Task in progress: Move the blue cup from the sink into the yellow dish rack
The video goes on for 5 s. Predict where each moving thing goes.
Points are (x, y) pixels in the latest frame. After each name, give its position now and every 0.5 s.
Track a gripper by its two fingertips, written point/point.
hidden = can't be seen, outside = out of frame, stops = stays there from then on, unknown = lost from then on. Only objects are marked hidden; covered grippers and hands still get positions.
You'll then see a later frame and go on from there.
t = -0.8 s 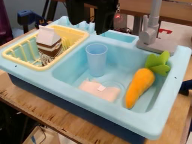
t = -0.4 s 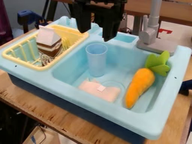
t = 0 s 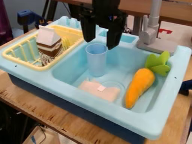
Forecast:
blue plastic cup: (97, 60) (97, 60) (97, 60) (98, 61) (94, 50) (80, 25) (60, 4) (60, 11) (59, 18) (58, 26) (63, 27)
black robot gripper: (89, 41)/(111, 49) (93, 49)/(113, 56) (96, 55)/(112, 62) (101, 60)/(108, 64) (96, 49)/(102, 52) (80, 20)/(86, 23) (59, 0)/(65, 2) (59, 8)/(65, 10) (59, 15)/(65, 18) (59, 23)/(65, 25) (65, 24)/(70, 26)

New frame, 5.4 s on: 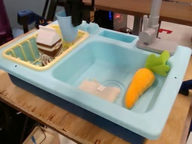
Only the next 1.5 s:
blue plastic cup: (68, 26) (68, 33) (69, 36) (69, 37)
black robot gripper: (70, 23)/(75, 26) (69, 30)/(75, 33) (70, 28)/(79, 31) (66, 20)/(86, 24)

